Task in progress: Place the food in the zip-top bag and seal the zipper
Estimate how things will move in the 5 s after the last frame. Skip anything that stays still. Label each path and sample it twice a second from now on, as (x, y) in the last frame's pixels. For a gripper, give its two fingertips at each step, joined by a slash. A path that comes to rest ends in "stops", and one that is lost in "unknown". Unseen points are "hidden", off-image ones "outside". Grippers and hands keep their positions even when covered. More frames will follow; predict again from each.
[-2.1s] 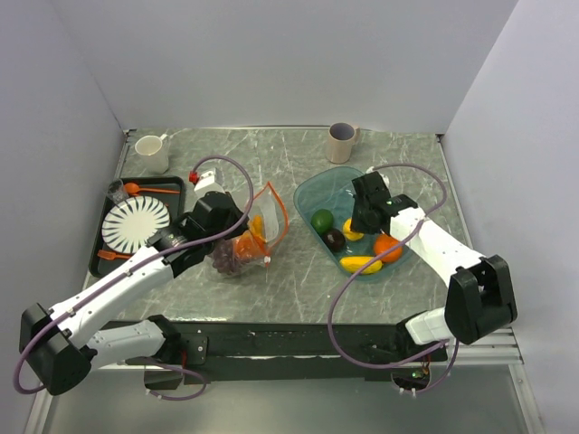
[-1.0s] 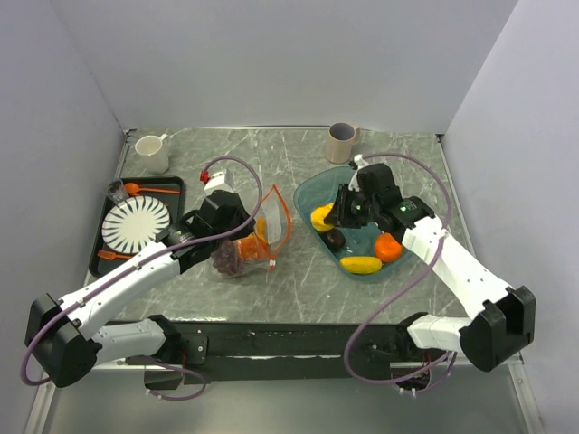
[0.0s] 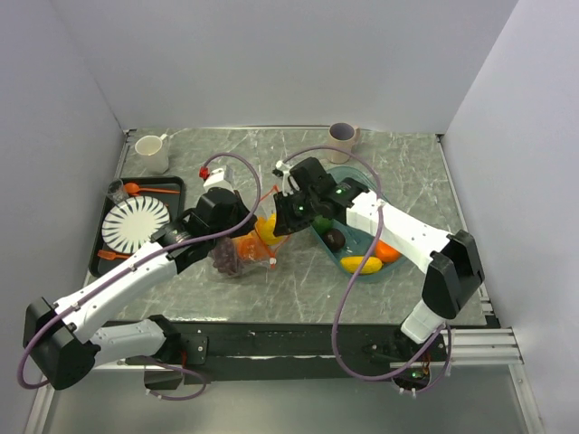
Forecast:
yellow lemon: (272, 229) (260, 215) (258, 228) stops
round orange: (387, 248) (387, 248) (387, 248) (387, 248) (387, 248) (387, 248) (387, 248) (384, 246) (372, 224) stops
robot's right gripper: (277, 233)/(280, 231) (258, 221)/(262, 220) (245, 221)/(261, 218) (296, 203)/(324, 202) (338, 223)/(366, 228) (347, 225)/(376, 231) (375, 225)/(404, 236) (371, 239)/(399, 250) (355, 223)/(383, 232) (361, 216)/(387, 229) (364, 210)/(386, 228)

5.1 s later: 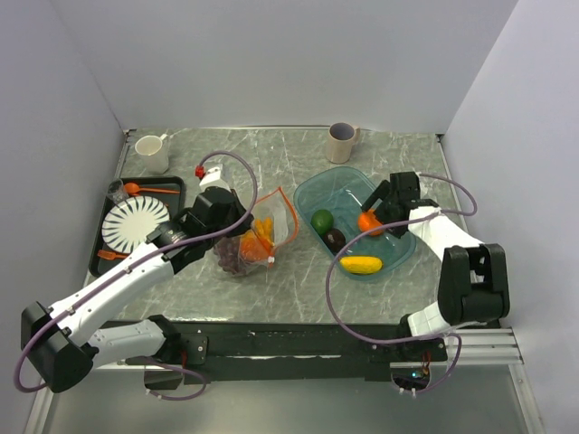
round orange: (371, 222) (373, 222) (369, 220) (365, 223) (369, 222) (373, 221) (371, 217) (348, 211) (310, 210) (283, 215) (276, 212)
robot's right gripper: (364, 211)/(386, 229) (361, 217)/(381, 232) (356, 211)/(377, 225) (352, 220)/(375, 233) (356, 216)/(380, 229) (363, 212)/(387, 227) (362, 214)/(384, 227) (345, 206)/(367, 218) (295, 206)/(317, 210) (272, 215)/(295, 216) (264, 214)/(290, 213)

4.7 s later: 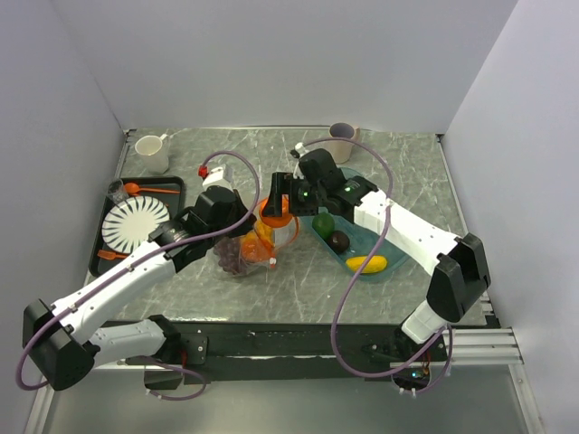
clear zip-top bag with orange zipper: (256, 235) (256, 235) (256, 235) (255, 235) (255, 234) (253, 234) (251, 206) (227, 224) (241, 230) (248, 231) (250, 231)
yellow lemon: (256, 227) (256, 227) (252, 227) (250, 226) (249, 226) (249, 226) hidden (224, 220) (247, 223) stops
round orange: (276, 212) (277, 212) (274, 229) (273, 229) (272, 228) (269, 227) (246, 209) (212, 235) (232, 217) (235, 214) (237, 214)
purple grape bunch: (230, 255) (230, 255) (230, 255) (230, 255) (230, 255) (230, 255) (267, 239) (212, 259) (227, 255) stops
small orange pumpkin: (255, 247) (255, 247) (254, 247) (253, 246) (252, 246) (252, 246) (263, 225) (221, 237) (240, 238) stops
knobbly yellow-orange food piece: (266, 231) (266, 231) hidden hidden hidden hidden hidden (237, 224) (259, 235) (263, 238) (265, 239)
robot's left gripper: (254, 218)/(254, 218) (252, 216)/(252, 216) (249, 215)/(249, 215) (244, 213)/(244, 213) (245, 213)/(245, 213) (245, 214)/(245, 214) (223, 209)/(223, 209) (208, 203)/(208, 203) (228, 213)/(228, 213) (236, 212)/(236, 212) (240, 213)/(240, 213)
robot's right gripper: (265, 213)/(289, 212) (265, 215)/(290, 213) (256, 210)/(282, 208) (280, 205)/(307, 205) (292, 228)/(311, 228) (293, 237)/(293, 237) (256, 193)/(256, 193) (257, 211)/(257, 211) (274, 238)/(292, 236) (313, 207)/(342, 210) (321, 216)/(348, 219)

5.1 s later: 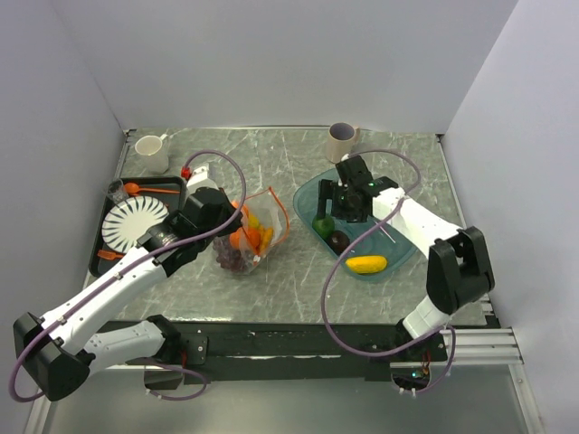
green lime: (324, 224) (324, 226) (323, 226) (324, 224) (324, 223) (325, 219) (324, 214) (318, 214) (304, 218) (287, 222) (279, 222)
robot's right gripper: (319, 217)/(347, 220) (313, 221)/(337, 224) (315, 222)/(334, 225) (314, 224)/(334, 227) (315, 224)/(334, 227) (317, 216)/(336, 218) (317, 210)/(336, 213) (313, 213)/(332, 216) (295, 215)/(313, 216) (277, 226)/(295, 225) (272, 227)/(290, 225)

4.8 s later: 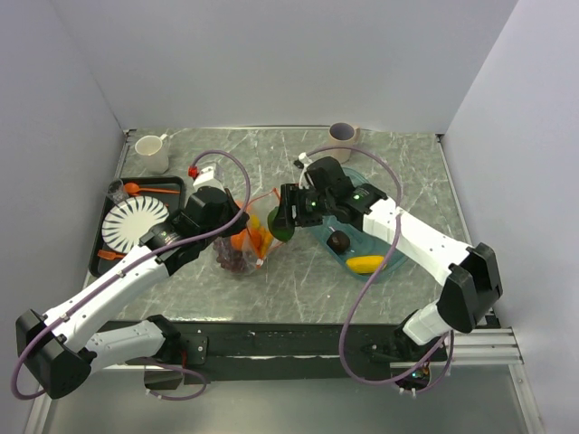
clear zip-top bag with orange zipper: (252, 232) (252, 234) (253, 235) (253, 234) (252, 233) (246, 231) (213, 228) (223, 245) stops
round orange: (239, 215) (239, 215) (239, 215) (238, 215) (237, 214) (234, 215) (192, 211) (204, 229) hidden hidden hidden
green lime: (280, 224) (276, 216) (270, 228) (267, 226) (266, 225) (261, 221) (211, 218) (225, 231) (228, 230) stops
purple grape bunch: (231, 255) (231, 255) (231, 255) (231, 255) (231, 255) (229, 255) (199, 261) (204, 273) stops
small orange pumpkin: (246, 240) (246, 240) (246, 241) (245, 242) (245, 242) (242, 241) (200, 242) (213, 253) stops
knobbly yellow-orange food piece: (266, 240) (266, 240) (267, 241) (267, 241) (267, 241) (261, 241) (224, 236) (237, 253) stops
robot's left gripper: (247, 216)/(247, 216) (248, 217)/(248, 217) (246, 216)/(246, 216) (242, 215)/(242, 215) (242, 215)/(242, 215) (236, 216)/(236, 216) (180, 208)/(180, 208) (207, 220)/(207, 220) (221, 217)/(221, 217) (226, 217)/(226, 217) (226, 218)/(226, 218)
robot's right gripper: (273, 225)/(291, 224) (268, 218)/(287, 215) (266, 216)/(291, 212) (282, 219)/(309, 217) (284, 233)/(295, 232) (280, 228)/(280, 228) (235, 210)/(235, 210) (262, 240)/(262, 240) (286, 212)/(315, 214) (331, 214)/(356, 223) (333, 225)/(359, 233)

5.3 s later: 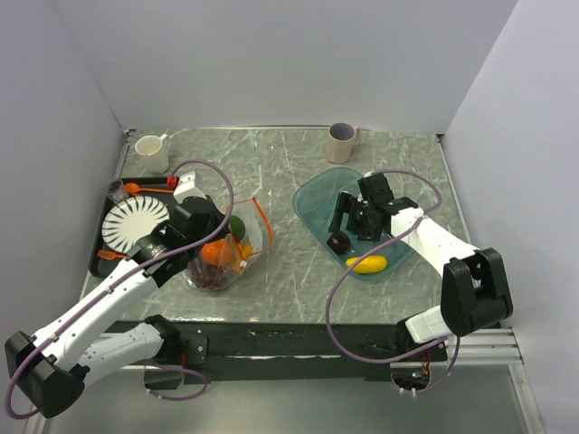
dark purple plum: (338, 241) (338, 241) (338, 241) (340, 236) (343, 231) (344, 233) (345, 228) (341, 222) (321, 220) (280, 226) (263, 232)
robot's right gripper: (331, 230)/(357, 237) (328, 237)/(351, 243) (329, 240)/(348, 245) (334, 232)/(353, 237) (332, 225)/(357, 231) (337, 227)/(354, 232) (337, 218)/(355, 222) (336, 215)/(353, 220) (315, 213)/(332, 216) (265, 217)/(282, 216) (249, 236)/(266, 234)

